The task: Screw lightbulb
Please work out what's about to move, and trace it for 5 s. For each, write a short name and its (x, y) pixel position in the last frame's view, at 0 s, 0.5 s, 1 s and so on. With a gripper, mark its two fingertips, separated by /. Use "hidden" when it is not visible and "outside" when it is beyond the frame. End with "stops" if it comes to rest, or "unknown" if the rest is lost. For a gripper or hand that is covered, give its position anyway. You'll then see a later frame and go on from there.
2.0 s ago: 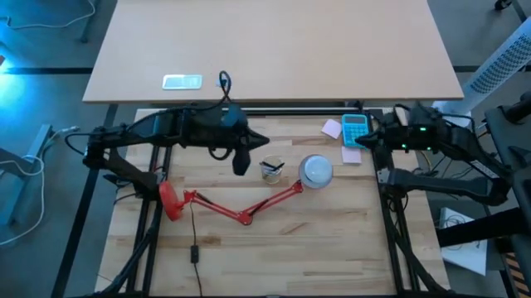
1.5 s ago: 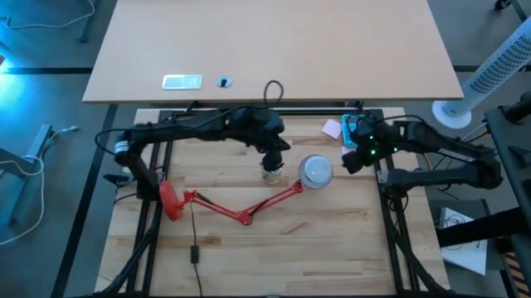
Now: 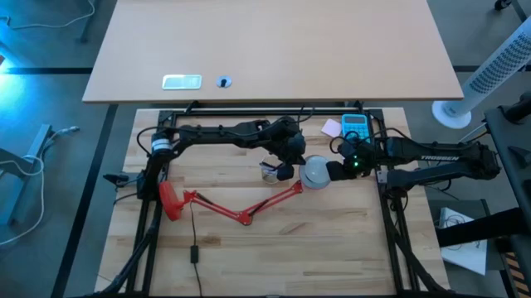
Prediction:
white light bulb: (317, 170) (319, 176) (320, 171) (321, 172) (321, 175) (323, 184) stops
robot's left gripper: (305, 164)/(305, 164) (306, 174)/(306, 174) (301, 168)/(301, 168) (308, 163)/(308, 163) (309, 180)/(309, 180) (307, 165)/(307, 165) (309, 181)/(309, 181) (309, 182)/(309, 182) (310, 189)/(310, 189) (305, 171)/(305, 171) (311, 188)/(311, 188)
robot's right gripper: (331, 178)/(331, 178) (331, 172)/(331, 172) (342, 173)/(342, 173) (332, 180)/(332, 180) (336, 171)/(336, 171) (341, 190)/(341, 190) (341, 184)/(341, 184) (338, 185)/(338, 185) (338, 172)/(338, 172) (341, 183)/(341, 183) (337, 180)/(337, 180)

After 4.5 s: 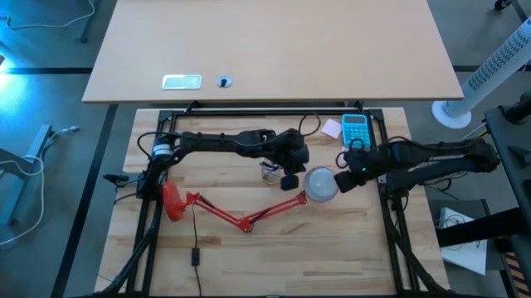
white light bulb: (322, 184) (323, 184) (324, 185) (324, 185) (324, 187) (325, 190) (325, 193) (325, 195) stops
robot's left gripper: (305, 171)/(305, 171) (311, 188)/(311, 188) (308, 187)/(308, 187) (309, 171)/(309, 171) (310, 187)/(310, 187) (304, 181)/(304, 181) (311, 184)/(311, 184) (306, 186)/(306, 186) (312, 180)/(312, 180) (308, 201)/(308, 201) (311, 185)/(311, 185)
robot's right gripper: (341, 183)/(341, 183) (337, 180)/(337, 180) (346, 170)/(346, 170) (342, 191)/(342, 191) (336, 181)/(336, 181) (342, 191)/(342, 191) (339, 192)/(339, 192) (345, 182)/(345, 182) (340, 207)/(340, 207) (343, 191)/(343, 191) (340, 211)/(340, 211)

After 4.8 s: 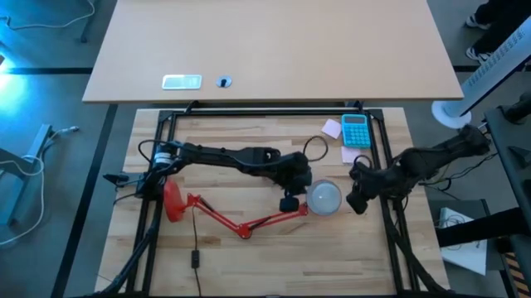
robot's left gripper: (305, 192)/(305, 192) (310, 192)/(310, 192) (305, 202)/(305, 202) (312, 187)/(312, 187) (310, 203)/(310, 203) (310, 190)/(310, 190) (314, 199)/(314, 199) (305, 197)/(305, 197) (312, 194)/(312, 194) (306, 209)/(306, 209) (309, 195)/(309, 195)
robot's right gripper: (346, 199)/(346, 199) (337, 211)/(337, 211) (349, 193)/(349, 193) (340, 209)/(340, 209) (341, 193)/(341, 193) (348, 212)/(348, 212) (342, 200)/(342, 200) (345, 201)/(345, 201) (342, 205)/(342, 205) (340, 188)/(340, 188) (345, 211)/(345, 211)

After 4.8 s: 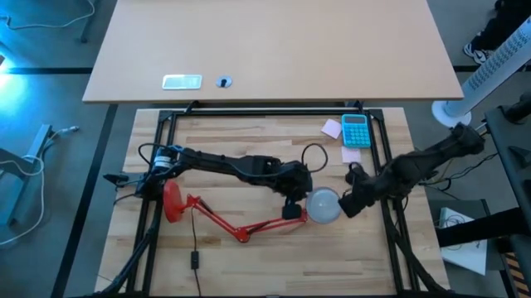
white light bulb: (325, 205) (325, 205) (325, 205) (325, 205) (324, 205) (324, 205) (324, 204) (323, 202) (322, 200) (316, 190) (316, 190)
robot's left gripper: (306, 197)/(306, 197) (309, 201)/(309, 201) (306, 204)/(306, 204) (310, 201)/(310, 201) (310, 216)/(310, 216) (310, 203)/(310, 203) (311, 221)/(311, 221) (310, 199)/(310, 199) (310, 209)/(310, 209) (304, 206)/(304, 206) (305, 182)/(305, 182)
robot's right gripper: (348, 206)/(348, 206) (339, 201)/(339, 201) (342, 195)/(342, 195) (343, 209)/(343, 209) (338, 195)/(338, 195) (344, 211)/(344, 211) (340, 193)/(340, 193) (350, 211)/(350, 211) (337, 207)/(337, 207) (336, 199)/(336, 199) (336, 202)/(336, 202)

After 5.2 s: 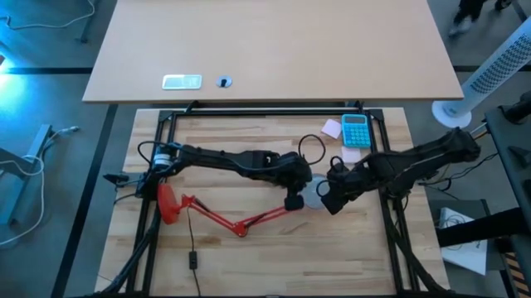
white light bulb: (315, 190) (315, 195) (315, 195) (314, 197) (313, 198) (311, 199) (308, 199) (305, 199) (305, 198) (305, 196) (320, 158)
robot's left gripper: (305, 186)/(305, 186) (301, 200)/(301, 200) (296, 190)/(296, 190) (295, 189)/(295, 189) (291, 194)/(291, 194) (288, 205)/(288, 205) (287, 204)/(287, 204) (288, 204)/(288, 204) (291, 202)/(291, 202) (289, 197)/(289, 197) (269, 167)/(269, 167)
robot's right gripper: (334, 198)/(334, 198) (329, 182)/(329, 182) (339, 198)/(339, 198) (334, 211)/(337, 203) (319, 217)/(322, 199) (312, 210)/(315, 193) (304, 208)/(308, 192) (300, 208)/(304, 194) (299, 207)/(302, 194) (303, 204)/(305, 194) (310, 171)/(313, 163)

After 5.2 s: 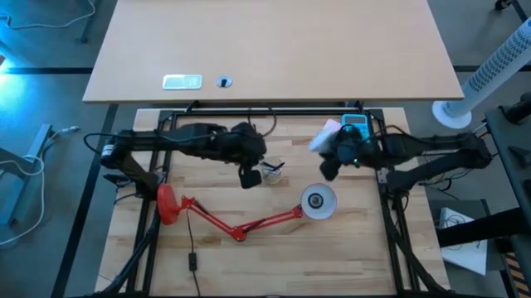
white light bulb: (325, 142) (337, 161) (349, 180) (348, 182) (347, 184) (344, 185) (341, 186) (339, 190) (337, 195) (337, 201) (336, 204)
robot's left gripper: (263, 158)/(263, 158) (263, 160)/(263, 160) (265, 162)/(265, 162) (267, 166)/(267, 166) (260, 187)/(260, 191) (262, 208)/(262, 219) (272, 216)/(274, 226) (272, 213)/(274, 221) (281, 219)/(282, 226) (284, 222)/(285, 223) (286, 213)/(286, 214)
robot's right gripper: (320, 154)/(325, 148) (339, 167)/(345, 165) (345, 180)/(352, 178) (349, 189)/(358, 186) (344, 191)/(357, 187) (345, 184)/(360, 178) (346, 175)/(361, 167) (346, 168)/(360, 160) (347, 170)/(360, 160) (347, 168)/(357, 157) (347, 168)/(357, 156)

